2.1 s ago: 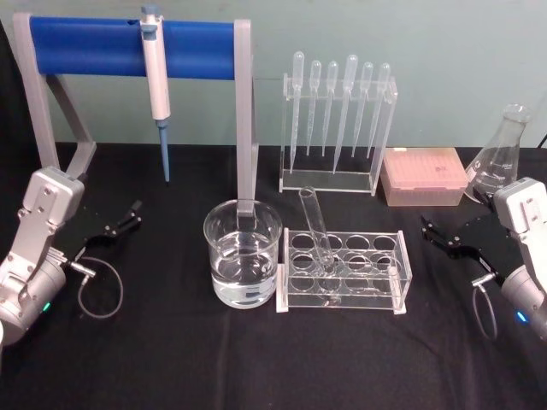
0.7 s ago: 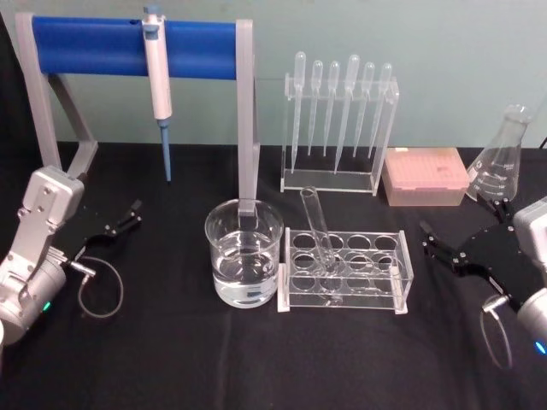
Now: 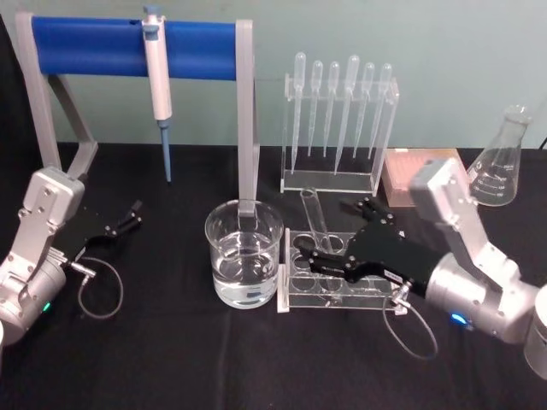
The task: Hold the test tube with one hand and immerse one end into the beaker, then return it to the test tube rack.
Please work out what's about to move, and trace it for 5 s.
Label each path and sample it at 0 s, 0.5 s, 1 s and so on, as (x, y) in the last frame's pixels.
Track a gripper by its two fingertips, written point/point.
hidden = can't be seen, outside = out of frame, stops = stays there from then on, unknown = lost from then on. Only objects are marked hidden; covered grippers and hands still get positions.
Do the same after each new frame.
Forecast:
glass test tube: (320, 245) (321, 244) (323, 242) (337, 213) (351, 181) stops
robot's right gripper: (304, 250)/(342, 208) (295, 244)/(324, 207) (306, 222)/(320, 207) (321, 193)/(331, 183) (342, 154)/(353, 146) stops

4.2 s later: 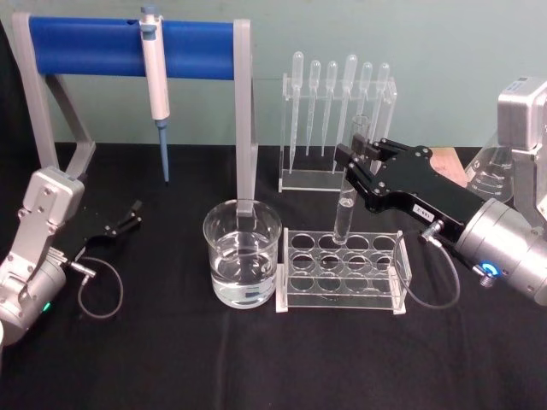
glass test tube: (350, 179) (350, 179) (350, 179) (350, 179) (311, 167) (271, 155) (251, 182) (244, 224) stops
robot's right gripper: (341, 156)/(352, 147) (341, 156)/(352, 147) (341, 156)/(352, 147) (341, 156)/(352, 147) (341, 155)/(352, 147) (272, 116)/(283, 106) (230, 162)/(241, 152) (232, 205)/(242, 196) (230, 200)/(240, 191) stops

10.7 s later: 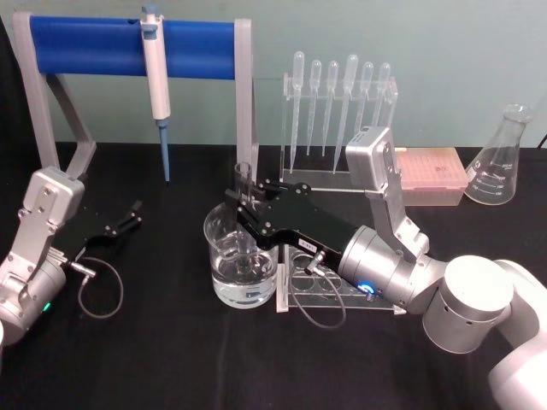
glass test tube: (244, 221) (244, 221) (244, 221) (244, 221) (244, 221) (244, 221) (244, 221) (244, 221) (244, 217) (254, 195) (307, 174)
robot's right gripper: (230, 200)/(240, 190) (230, 200)/(240, 190) (230, 200)/(240, 190) (230, 200)/(240, 190) (230, 200)/(240, 190) (230, 200)/(240, 190) (230, 200)/(240, 190) (230, 200)/(240, 190) (230, 200)/(240, 190) (232, 163)/(242, 152) (297, 137)/(308, 125)

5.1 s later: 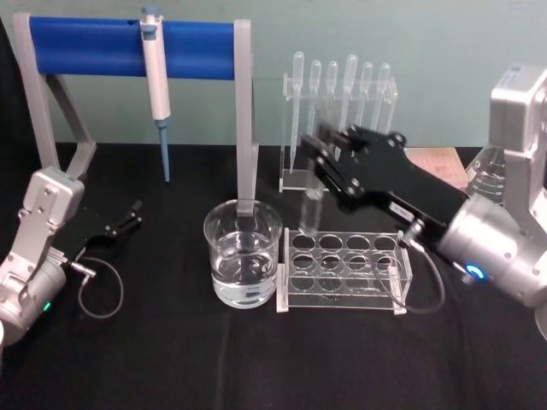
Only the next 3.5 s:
glass test tube: (317, 169) (325, 186) (333, 203) (336, 220) (331, 235) (326, 240) stops
robot's right gripper: (308, 150)/(319, 139) (338, 182)/(349, 173) (334, 183)/(345, 174) (323, 197)/(333, 188) (319, 214)/(329, 205) (308, 226)/(332, 204) (319, 259)/(363, 222) (398, 239)/(450, 216)

